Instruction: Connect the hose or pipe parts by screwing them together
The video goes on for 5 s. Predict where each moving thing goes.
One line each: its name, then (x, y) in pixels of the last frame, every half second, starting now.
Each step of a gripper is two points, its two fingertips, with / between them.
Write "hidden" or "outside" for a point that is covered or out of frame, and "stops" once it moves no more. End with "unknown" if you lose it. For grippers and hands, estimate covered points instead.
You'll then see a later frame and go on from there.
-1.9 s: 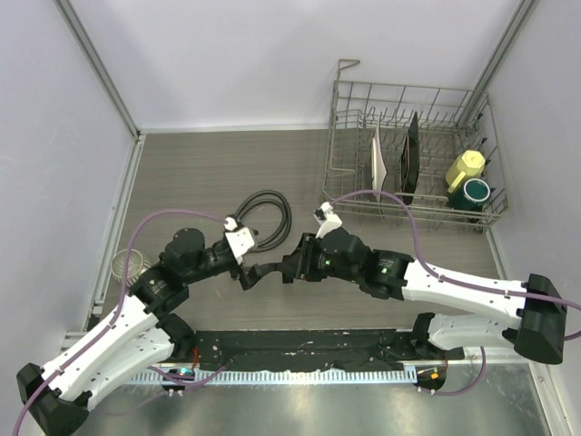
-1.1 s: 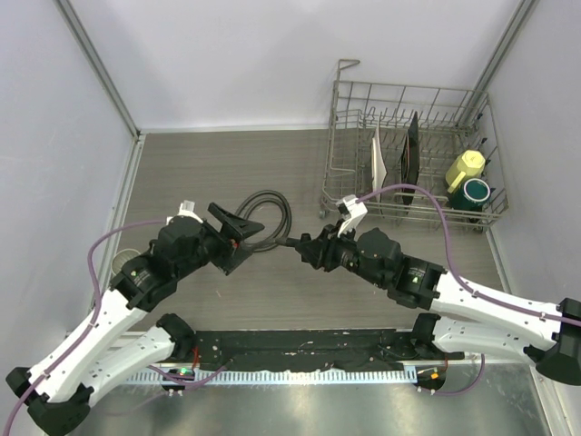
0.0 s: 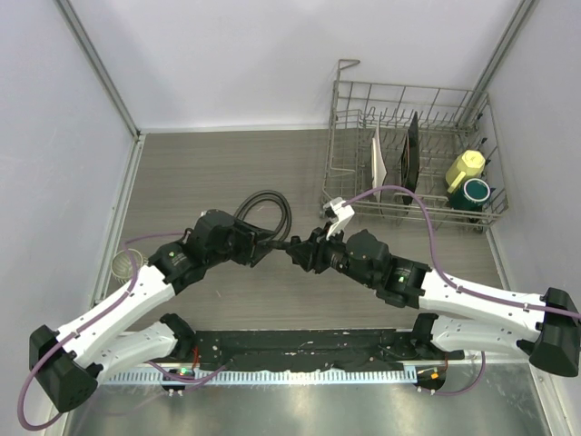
black T-shaped fitting: (293, 248) (291, 249) (286, 252) (290, 253) (290, 253) (290, 253) (289, 258) (286, 261) (284, 267) (281, 273) (279, 274)
robot's left gripper: (269, 247)/(273, 233) (270, 243)/(271, 237) (261, 239)/(262, 234) (261, 247)/(265, 226) (267, 254)/(270, 235) (271, 252)/(273, 236) (272, 244)/(272, 242) (267, 246)/(267, 243) (264, 251)/(265, 249) (264, 258)/(265, 255) (264, 260)/(265, 257)
robot's right gripper: (288, 250)/(295, 246) (286, 251)/(292, 248) (278, 251)/(284, 252) (285, 249)/(290, 251) (285, 249)/(291, 251) (285, 250)/(290, 252) (284, 253)/(291, 254) (303, 256)/(323, 246) (296, 268)/(297, 238) (297, 277)/(282, 261) (280, 279)/(274, 273)

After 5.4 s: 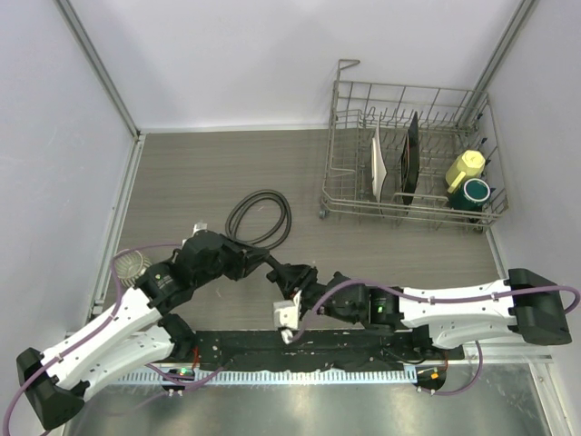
black T-shaped fitting: (277, 272) (278, 267) (277, 265) (276, 264) (278, 266) (279, 266) (280, 265) (282, 259) (277, 254) (276, 257) (277, 261)
robot's left gripper: (265, 255)/(266, 252) (264, 241)/(265, 239) (261, 244)/(261, 241) (259, 248)/(260, 246) (261, 249)/(263, 246) (263, 251)/(265, 248) (264, 244)/(265, 241) (272, 234)/(272, 232) (263, 230)/(263, 228) (264, 235)/(265, 233) (265, 242)/(266, 239)
robot's right gripper: (276, 275)/(276, 266) (273, 256)/(280, 250) (278, 253)/(289, 252) (306, 261)/(328, 241) (296, 275)/(295, 244) (283, 282)/(272, 261) (271, 266)/(275, 257) (286, 250)/(290, 250) (299, 252)/(309, 254) (292, 259)/(311, 229) (275, 280)/(270, 256)

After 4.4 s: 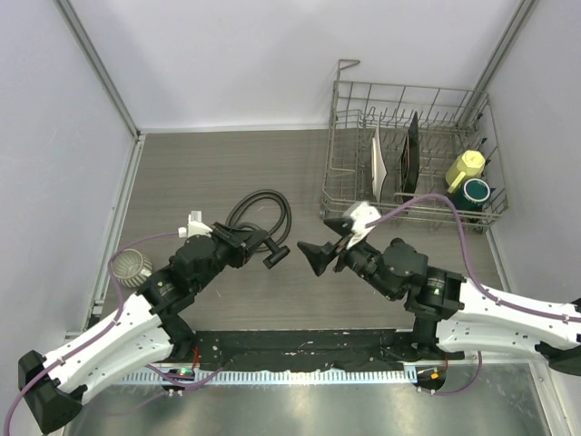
robot's right gripper: (298, 244)/(322, 222) (279, 283)/(276, 255) (268, 265)/(269, 257) (289, 254)/(293, 253) (299, 253)/(315, 250) (290, 269)/(298, 236) (278, 274)/(271, 251) (273, 251)/(279, 242) (292, 249)/(302, 251) (301, 244)/(326, 217) (284, 266)/(276, 240)

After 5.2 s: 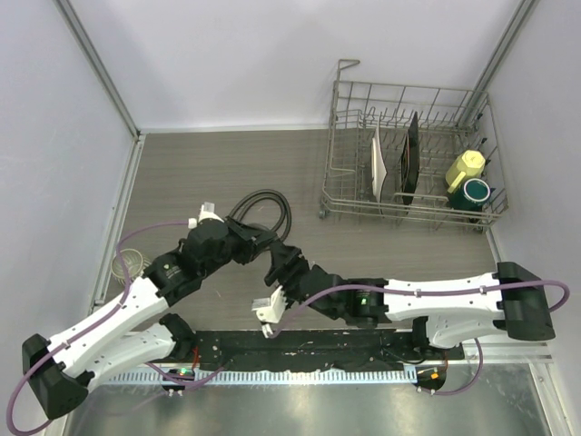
black T-shaped fitting: (284, 254) (289, 249) (290, 245) (290, 245) (291, 245) (291, 252) (303, 262) (296, 253) (290, 255) (288, 257) (284, 260)
robot's left gripper: (272, 237)/(273, 234) (272, 232)/(273, 229) (271, 229)/(272, 227) (274, 228)/(275, 225) (277, 227)/(278, 225) (273, 230)/(274, 227) (273, 216)/(273, 216) (275, 235)/(283, 215) (274, 231)/(279, 219) (275, 232)/(277, 229) (272, 239)/(273, 238)
robot's right gripper: (276, 260)/(271, 245) (282, 244)/(290, 237) (299, 242)/(311, 244) (299, 248)/(316, 216) (288, 255)/(286, 236) (281, 250)/(288, 242) (306, 255)/(311, 255) (295, 240)/(301, 236) (284, 250)/(290, 245) (283, 249)/(289, 244) (300, 248)/(319, 228)

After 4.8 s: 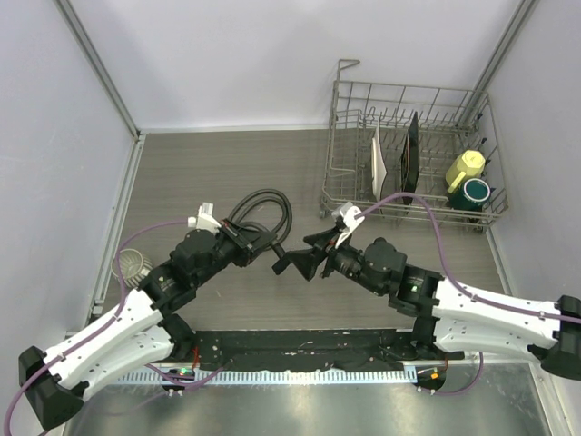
black T-shaped fitting: (284, 261) (283, 260) (285, 260) (287, 254) (287, 252) (285, 256) (284, 255) (287, 253) (292, 256) (296, 252) (298, 251)
robot's left gripper: (273, 236)/(274, 235) (274, 237)/(275, 235) (274, 240)/(276, 237) (271, 234)/(272, 231) (276, 227)/(277, 225) (272, 235)/(274, 233) (273, 237)/(274, 234) (272, 234)/(273, 231) (272, 221)/(272, 221) (266, 237)/(271, 218) (278, 238)/(286, 221)
robot's right gripper: (287, 253)/(304, 238) (299, 262)/(307, 231) (286, 281)/(277, 263) (281, 259)/(281, 259) (291, 267)/(303, 259) (295, 265)/(309, 240) (279, 263)/(282, 243) (278, 250)/(287, 243) (286, 253)/(292, 253) (298, 240)/(304, 240) (290, 247)/(295, 247)

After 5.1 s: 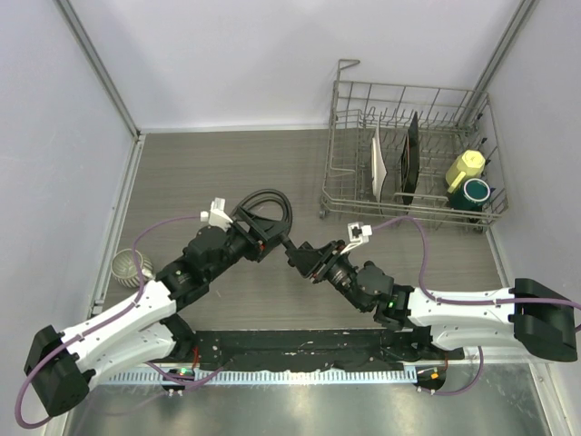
robot's left gripper: (280, 237)/(287, 223) (288, 232)/(289, 231) (284, 235)/(285, 234) (283, 233)/(283, 232) (280, 238)/(280, 237) (276, 227)/(276, 227) (266, 227)/(273, 212) (277, 242)/(287, 225) (277, 237)/(281, 228) (277, 233)/(279, 230) (279, 230)/(281, 227)
robot's right gripper: (288, 250)/(293, 250) (290, 246)/(295, 246) (304, 241)/(327, 224) (303, 274)/(300, 243) (290, 259)/(286, 250) (287, 246)/(294, 239) (290, 246)/(297, 242) (282, 252)/(288, 245) (281, 253)/(287, 246) (284, 253)/(290, 247) (293, 245)/(297, 246)

